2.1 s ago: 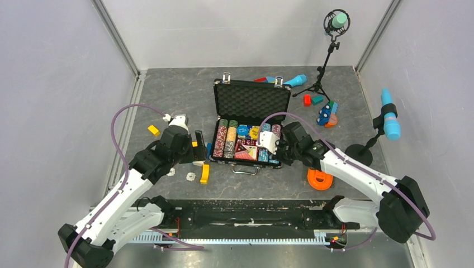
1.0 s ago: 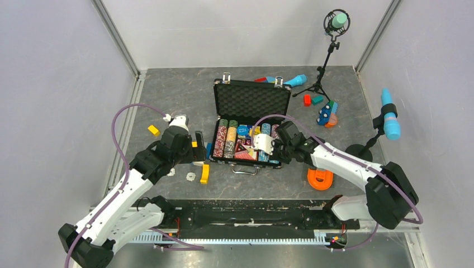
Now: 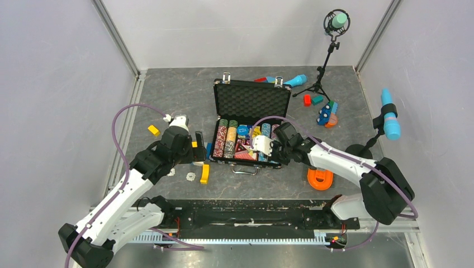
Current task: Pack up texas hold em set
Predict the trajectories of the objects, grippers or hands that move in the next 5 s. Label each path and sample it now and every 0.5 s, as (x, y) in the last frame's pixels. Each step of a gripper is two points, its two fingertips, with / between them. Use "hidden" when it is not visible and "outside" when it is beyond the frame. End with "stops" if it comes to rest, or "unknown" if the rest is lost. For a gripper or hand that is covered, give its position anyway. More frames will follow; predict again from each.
white poker chip: (190, 177) (190, 177) (190, 177) (190, 177) (190, 177) hidden (190, 177) (191, 177) (191, 177) hidden (231, 157)
robot's left gripper: (184, 153)/(205, 151) (184, 153)/(205, 151) (183, 153)/(204, 151) (176, 170)/(196, 162) (181, 178)/(197, 170) (182, 180)/(197, 173) (184, 179)/(196, 174) (186, 177)/(195, 173) (186, 173)/(194, 169) (198, 162)/(205, 158) (229, 152)/(237, 149)
robot's right gripper: (275, 158)/(275, 156) (275, 155)/(276, 152) (273, 144)/(275, 140) (276, 145)/(281, 140) (278, 151)/(284, 146) (278, 152)/(285, 147) (278, 152)/(285, 147) (278, 153)/(284, 147) (278, 152)/(284, 147) (263, 148)/(269, 146) (249, 157)/(253, 155)

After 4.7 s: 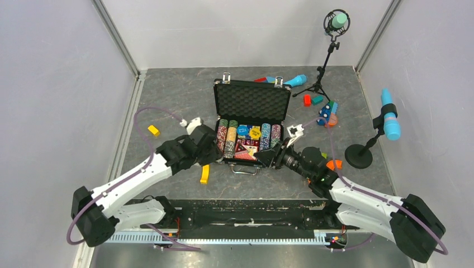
white poker chip: (219, 158) (243, 155) hidden hidden hidden hidden hidden hidden hidden hidden hidden
robot's left gripper: (214, 157)/(222, 154) (238, 152)/(246, 149) (243, 155)/(252, 153) (244, 156)/(253, 154) (244, 155)/(253, 153) (244, 155)/(252, 152) (236, 156)/(254, 149) (198, 150)/(216, 139) (181, 160)/(200, 149) (179, 162)/(198, 152) (178, 163)/(197, 153)
robot's right gripper: (254, 153)/(259, 151) (248, 157)/(251, 156) (248, 157)/(252, 157) (248, 158)/(252, 158) (249, 157)/(250, 156) (249, 156)/(250, 156) (251, 156)/(251, 156) (244, 154)/(244, 154) (228, 154)/(228, 154) stops

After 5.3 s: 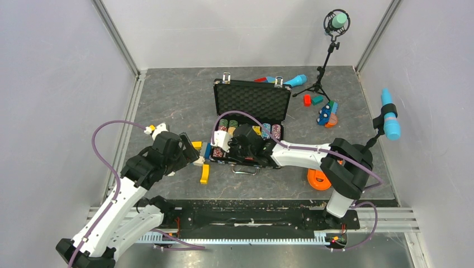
robot's left gripper: (178, 163)/(197, 153) (178, 164)/(197, 153) (178, 163)/(197, 153) (178, 164)/(198, 153) (178, 164)/(197, 154) (178, 164)/(197, 154) (178, 165)/(197, 155) (176, 166)/(195, 156) (166, 174)/(184, 159) (163, 180)/(175, 163) (167, 175)/(177, 162)
robot's right gripper: (229, 151)/(229, 151) (230, 149)/(230, 149) (233, 147)/(233, 147) (228, 157)/(228, 157) (231, 157)/(231, 157) (232, 155)/(232, 155) (233, 156)/(233, 154) (231, 155)/(232, 151) (239, 152)/(241, 147) (250, 154)/(254, 148) (254, 161)/(261, 152)

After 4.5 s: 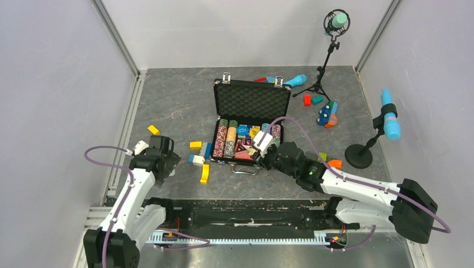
white poker chip: (171, 172) (171, 172) (171, 172) (172, 171) (174, 169) (176, 167) (176, 167) (176, 167) (179, 166) (182, 159) (203, 160)
robot's left gripper: (163, 179)/(175, 162) (167, 174)/(177, 162) (166, 176)/(175, 164) (166, 174)/(172, 165) (167, 170)/(171, 164) (169, 173)/(177, 161) (170, 171)/(179, 160) (171, 170)/(178, 163) (174, 168)/(180, 162) (174, 160)/(180, 153) (198, 158)/(205, 153)
robot's right gripper: (251, 155)/(255, 148) (254, 161)/(261, 152) (255, 162)/(262, 152) (255, 162)/(263, 152) (255, 163)/(263, 153) (255, 163)/(263, 152) (255, 163)/(264, 152) (256, 163)/(264, 152) (256, 163)/(266, 151) (260, 154)/(279, 142) (257, 149)/(274, 140)

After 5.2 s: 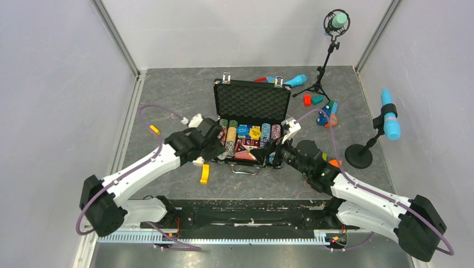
white poker chip: (222, 155) (241, 154) (247, 154) (251, 154) (252, 154) (252, 154) (253, 154) (252, 153) (236, 153) hidden hidden
robot's left gripper: (217, 154)/(225, 149) (238, 151)/(246, 147) (244, 151)/(251, 147) (246, 152)/(254, 148) (247, 152)/(255, 148) (247, 152)/(256, 148) (238, 152)/(256, 143) (196, 150)/(211, 136) (178, 165)/(194, 151) stops
robot's right gripper: (251, 150)/(264, 143) (251, 152)/(259, 150) (251, 153)/(257, 151) (252, 152)/(255, 151) (253, 152)/(254, 152) (254, 152)/(254, 152) (256, 153)/(256, 153) (258, 151)/(259, 151) (239, 153)/(239, 153) (229, 154)/(229, 154) (226, 154)/(226, 154)

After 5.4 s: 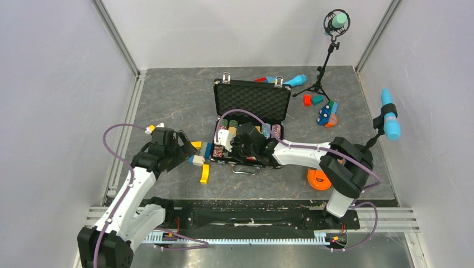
black poker case: (250, 124) (250, 124) (250, 124) (250, 124) (250, 124) (250, 124) (250, 124) (250, 126) (248, 135) (247, 142) (247, 142)
robot's left gripper: (179, 162)/(196, 150) (179, 162)/(196, 150) (179, 162)/(196, 150) (181, 162)/(198, 152) (178, 154)/(197, 145) (176, 153)/(195, 144) (176, 152)/(195, 144) (176, 152)/(195, 144) (176, 152)/(195, 144) (177, 152)/(195, 144) (201, 147)/(219, 144)
robot's right gripper: (228, 154)/(228, 154) (230, 155)/(230, 153) (230, 154)/(230, 149) (233, 134)/(237, 126) (267, 77)/(281, 73) (285, 63)/(297, 65) (285, 64)/(293, 69) (276, 74)/(282, 80) (275, 92)/(282, 97) (282, 115)/(290, 118) (272, 143)/(284, 144)

